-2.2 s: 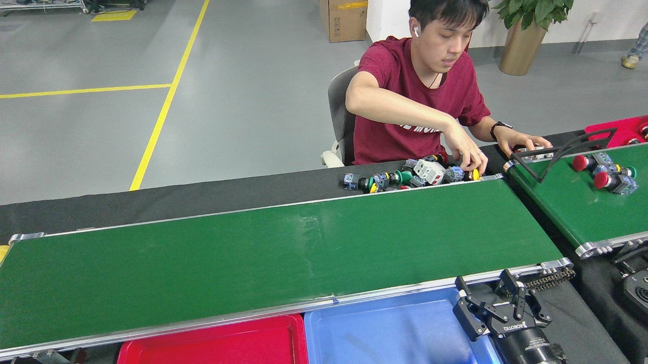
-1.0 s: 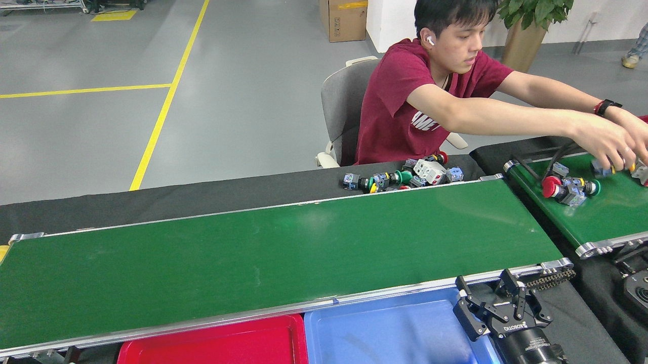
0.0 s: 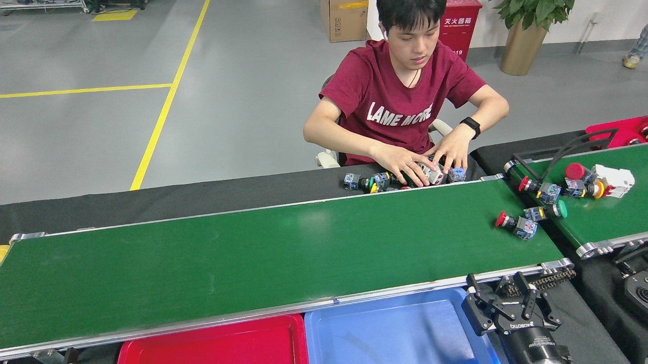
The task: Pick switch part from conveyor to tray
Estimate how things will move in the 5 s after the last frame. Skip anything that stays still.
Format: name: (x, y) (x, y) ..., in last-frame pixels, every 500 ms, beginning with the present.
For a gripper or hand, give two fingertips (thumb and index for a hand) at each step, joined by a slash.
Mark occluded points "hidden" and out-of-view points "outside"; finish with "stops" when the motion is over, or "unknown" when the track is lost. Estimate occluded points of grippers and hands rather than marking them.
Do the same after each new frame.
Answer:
red push-button switch: (516, 224) (501, 228) (485, 229) (451, 224) (361, 273) (293, 326) (269, 338) (268, 340) (270, 340) stops
green push-button switch: (546, 211) (537, 233) (521, 236) (502, 238) (482, 241) (463, 244) (443, 246) (421, 249) (402, 252) (384, 252) (366, 255)
red push-button switch: (540, 189) (506, 203) (495, 207) (478, 210) (458, 212) (441, 215) (422, 217) (401, 218) (383, 220) (367, 223) (347, 225)
yellow push-button switch: (584, 189) (565, 192) (547, 207) (529, 222) (510, 225) (492, 228) (473, 230) (452, 231) (434, 234) (418, 237) (398, 239)
red push-button switch: (580, 174) (564, 180) (548, 191) (522, 200) (504, 202) (487, 205) (468, 206) (448, 207) (430, 210) (416, 213) (397, 215)
white circuit breaker: (614, 181) (595, 184) (582, 193) (565, 203) (543, 213) (525, 221) (505, 224) (485, 225) (468, 228) (452, 232) (432, 234)
white circuit breaker: (429, 172) (433, 164) (531, 162) (643, 176) (635, 185) (617, 189) (597, 193) (579, 197) (564, 208) (542, 229) (519, 252)
green push-button switch: hidden hidden (513, 160) (624, 174) (608, 188) (587, 192) (560, 200) (524, 217) (499, 225) (485, 229) (466, 231)
red push-button switch: hidden hidden hidden hidden (609, 169) (590, 173) (570, 177) (555, 181) (549, 190) (534, 206) (515, 219)
yellow push-button switch: (379, 183) (381, 183) (385, 183) (387, 184) (387, 184) (395, 184) (398, 184) (412, 174) (530, 155) (632, 199) (611, 211)
green push-button switch: (395, 178) (394, 176) (397, 176) (399, 176) (398, 176) hidden hidden hidden hidden hidden (615, 199)
red push-button switch: (413, 184) (413, 184) (416, 184) (418, 185) (418, 185) (421, 184) (426, 180) (448, 166) (496, 133) hidden (635, 199)
green push-button switch: (358, 183) (359, 183) (363, 183) (365, 183) (365, 183) (366, 183) (366, 183) (388, 173) (500, 151) (595, 177) (581, 187)
green push-button switch: (454, 175) (454, 175) (459, 176) (461, 178) (461, 178) (449, 177) (433, 174) (446, 162) (514, 139) hidden (607, 177)
hand on the left: (404, 182)/(424, 185) (407, 173)/(425, 172) (505, 168)/(524, 163) (603, 164)/(627, 158) (465, 154)/(482, 158) (375, 168)/(389, 177) (371, 184)/(386, 189) (375, 177)/(396, 181) (498, 158)/(516, 157) (550, 151)/(571, 160) (437, 131)/(449, 138)
hand on the right: (425, 155)/(433, 169) (433, 152)/(439, 163) (522, 147)/(536, 157) (629, 139)/(647, 134) (531, 147)/(547, 137) (434, 162)/(446, 168) (414, 164)/(423, 181) (436, 159)/(448, 173) (529, 135)/(542, 146) (595, 139)/(613, 143) (501, 138)/(522, 136)
robot's left gripper: (21, 363)/(77, 354) (24, 362)/(79, 353) (37, 353)/(91, 346) (38, 351)/(92, 344) (39, 355)/(92, 347) (39, 354)/(92, 346) (46, 355)/(98, 348) (44, 356)/(96, 348) (45, 355)/(97, 347) (47, 352)/(99, 345) (48, 350)/(100, 343)
robot's right gripper: (514, 273)/(470, 277) (505, 249)/(461, 248) (509, 235)/(468, 230) (465, 220)/(458, 220) (350, 265)/(342, 272) (306, 298)/(280, 336) (373, 231)/(339, 250) (515, 261)/(473, 265) (512, 291)/(471, 296) (410, 248)/(373, 254) (368, 246)/(363, 248)

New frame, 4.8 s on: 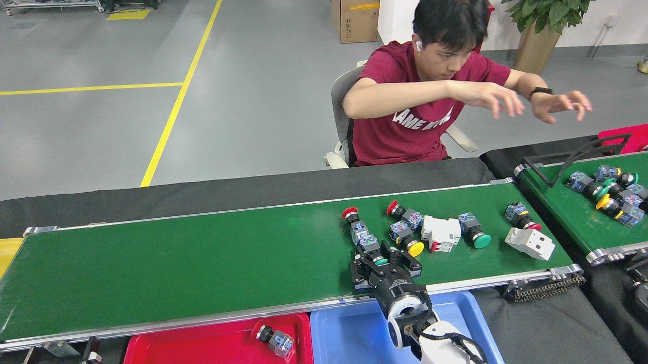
green push-button switch: (373, 252) (354, 262) (291, 343) (287, 359) (283, 362) (281, 362) (285, 361) (292, 359) (294, 359) (290, 361) (283, 362)
red push-button switch: (355, 224) (336, 227) (316, 230) (294, 231) (263, 236) (240, 240) (220, 247) (218, 326) hidden hidden hidden
yellow push-button switch: (406, 239) (386, 241) (367, 243) (344, 246) (315, 249) (292, 252) (274, 255) (263, 256) (246, 258) (218, 264) (183, 272)
red push-button switch: (405, 214) (386, 216) (368, 218) (346, 220) (317, 223) (295, 226) (279, 228) (270, 229) (255, 231) (227, 236) (193, 243)
white circuit breaker: (440, 234) (421, 236) (402, 237) (380, 239) (350, 242) (328, 244) (311, 248) (300, 250) (284, 252) (257, 257) (224, 264)
white circuit breaker: (531, 243) (503, 265) (483, 267) (461, 269) (430, 269) (407, 271) (390, 276) (371, 277) (356, 278) (385, 300) (444, 343)
green push-button switch: (474, 231) (454, 232) (436, 234) (413, 236) (384, 237) (362, 239) (345, 243) (336, 246) (320, 249) (293, 252) (261, 258)
red push-button switch: (522, 217) (504, 221) (486, 223) (465, 224) (436, 224) (415, 226) (400, 230) (392, 235) (377, 238) (351, 241) (320, 243)
yellow push-button switch: (620, 209) (599, 215) (571, 221) (535, 233) (502, 233) (481, 235) (467, 240) (460, 248) (444, 252) (418, 254) (386, 254)
green push-button switch: (625, 196) (602, 203) (589, 208) (552, 225) (517, 228) (495, 229) (482, 234) (475, 243) (460, 247) (434, 247) (403, 247)
red push-button switch: (642, 197) (624, 202) (610, 208) (581, 211) (536, 225) (511, 230) (498, 236) (492, 245) (478, 249) (452, 249) (420, 248)
green push-button switch: (587, 186) (573, 188) (562, 193) (534, 201) (501, 202) (481, 204) (468, 209) (463, 216) (450, 219) (426, 219) (395, 220)
green push-button switch: (616, 176) (595, 179) (586, 182) (568, 187) (531, 189) (507, 197) (494, 202) (492, 211) (480, 214) (455, 215) (423, 214)
hand on the left: (486, 106)/(497, 118) (371, 166)/(384, 166) outside outside outside outside outside outside outside outside outside
hand on the right: (552, 122)/(580, 119) (431, 159)/(441, 160) outside outside outside outside outside outside outside outside outside
robot's left gripper: (48, 350)/(100, 344) (48, 351)/(100, 344) (48, 351)/(100, 344) (134, 301)/(180, 304) (232, 256)/(274, 260) (230, 256)/(269, 259) (233, 244)/(233, 244) (220, 320)/(223, 322) (178, 360)/outside outside (112, 311)/(160, 313)
robot's right gripper: (379, 244)/(373, 245) (355, 254)/(349, 257) (301, 335)/outside (332, 271)/(301, 303) (491, 250)/(450, 256) (506, 297)/(464, 305) (459, 296)/(419, 309) (390, 278)/(352, 290) (363, 266)/(356, 269) (384, 289)/(377, 294) (465, 319)/(435, 352)

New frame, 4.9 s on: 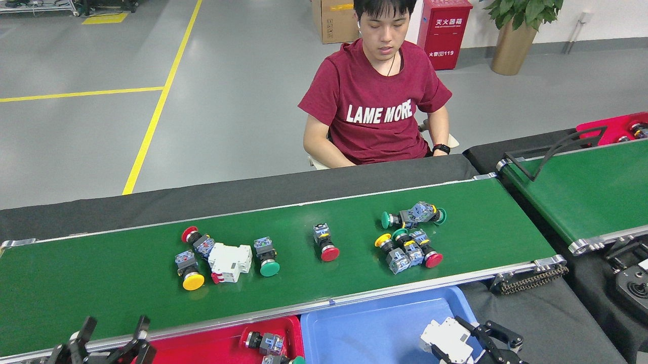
red push-button switch: (263, 342) (261, 342) (265, 340) (265, 340) (273, 337) (279, 334) (280, 334) (276, 335) (272, 337) (269, 338) (265, 339)
green push-button switch: (283, 362) (282, 362) (284, 361) (285, 361) (291, 359) (295, 358) (297, 358) (293, 359) hidden hidden (290, 361)
yellow push-button switch: (189, 271) (164, 276) (148, 276) (129, 288) (177, 331) (203, 353) (208, 357) (203, 358) (200, 359) (197, 360) (194, 361)
red push-button switch: (198, 242) (175, 246) (160, 245) (136, 246) (129, 243) (120, 241) (102, 241) (72, 247) (45, 252) (21, 262) (1, 273)
white circuit breaker: (230, 263) (206, 268) (186, 265) (160, 268) (169, 269) (163, 268) (143, 270) (113, 276) (87, 272) (61, 270) (41, 270)
white circuit breaker: (448, 341) (435, 348) (440, 350) (441, 350) (452, 354) (457, 356) (458, 356) (452, 354) (448, 353) (444, 352) (440, 350)
green push-button switch: (266, 257) (243, 261) (227, 262) (205, 265) (203, 262) (193, 261) (174, 262) (144, 268) (117, 272) (98, 268) (85, 262)
red push-button switch: (325, 243) (304, 246) (288, 248) (266, 251) (256, 251) (243, 252) (223, 254) (195, 258) (169, 262) (142, 267) (115, 274)
yellow push-button switch: (392, 254) (370, 257) (355, 260) (331, 262) (321, 265) (302, 265) (277, 265) (248, 269) (221, 272) (195, 277) (168, 283)
green push-button switch: (408, 247) (387, 249) (372, 253) (349, 255) (339, 259) (319, 254) (295, 249) (267, 250) (241, 253) (216, 257) (190, 262)
red push-button switch: (425, 248) (404, 251) (389, 254) (367, 256) (357, 260) (338, 257) (319, 257) (306, 262) hidden hidden hidden
green push-button switch: (400, 219) (379, 221) (366, 223) (345, 227) (338, 230) (325, 230) (307, 228) (282, 229) (258, 232) (233, 236) (208, 240)
green push-button switch: (428, 213) (407, 215) (395, 218) (373, 221) (366, 224) (353, 227) (335, 233) (308, 244) (282, 252) (257, 255) (231, 260)
robot's left gripper: (89, 336)/(139, 335) (152, 296)/(195, 301) (128, 280)/(171, 280) (127, 282)/(129, 282) (157, 312)/(159, 313) (186, 354)/outside (71, 349)/(120, 348) (70, 307)/(114, 309) (53, 294)/(96, 290) (55, 286)/(95, 282) (47, 276)/(48, 276)
robot's right gripper: (453, 324)/(436, 343) (464, 301)/(433, 331) (476, 228)/(435, 229) (487, 268)/(445, 273) (424, 265)/(385, 278) (358, 240)/(321, 254) (329, 252)/(306, 263) (310, 247)/(304, 250) (287, 314)/(261, 357) (323, 269)/(291, 299) (467, 248)/(426, 257)

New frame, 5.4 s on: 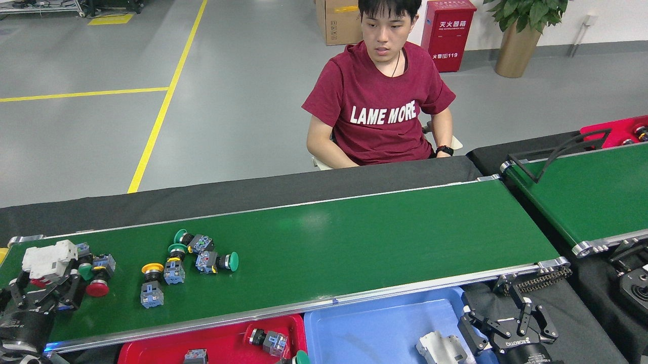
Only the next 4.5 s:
white circuit breaker: (50, 261) (259, 259) (352, 321) (362, 354) stops
green push-button switch: (83, 261) (57, 266) (36, 268) (17, 270) (4, 271) hidden hidden hidden hidden hidden
red push-button switch: (100, 275) (77, 279) (55, 282) (34, 283) (14, 283) (1, 281) hidden hidden hidden hidden
yellow push-button switch: (152, 285) (129, 289) (106, 292) (84, 294) (60, 297) (33, 302) (13, 302) (62, 322) (140, 353) (163, 363)
green push-button switch: (175, 264) (153, 268) (132, 271) (112, 273) (89, 275) (64, 278) (44, 277) (33, 275) (17, 278) hidden
green push-button switch: (194, 242) (173, 245) (154, 247) (135, 249) (113, 252) (89, 254) (73, 254) (52, 255) (30, 257) (9, 261)
green push-button switch: (218, 262) (195, 266) (175, 269) (155, 271) (132, 273) (108, 277) (88, 279) (74, 282) (54, 285) (30, 288)
robot's left gripper: (57, 266)/(58, 266) (240, 256)/(242, 257) (342, 325)/(378, 363) (198, 299)/(242, 309) outside/(67, 361) outside/(49, 316) (20, 304)/(25, 302) (64, 307)/(67, 307) outside outside
robot's right gripper: (510, 286)/(466, 294) (519, 288)/(474, 294) (531, 278)/(486, 283) (534, 282)/(488, 287) (524, 281)/(480, 286) stops

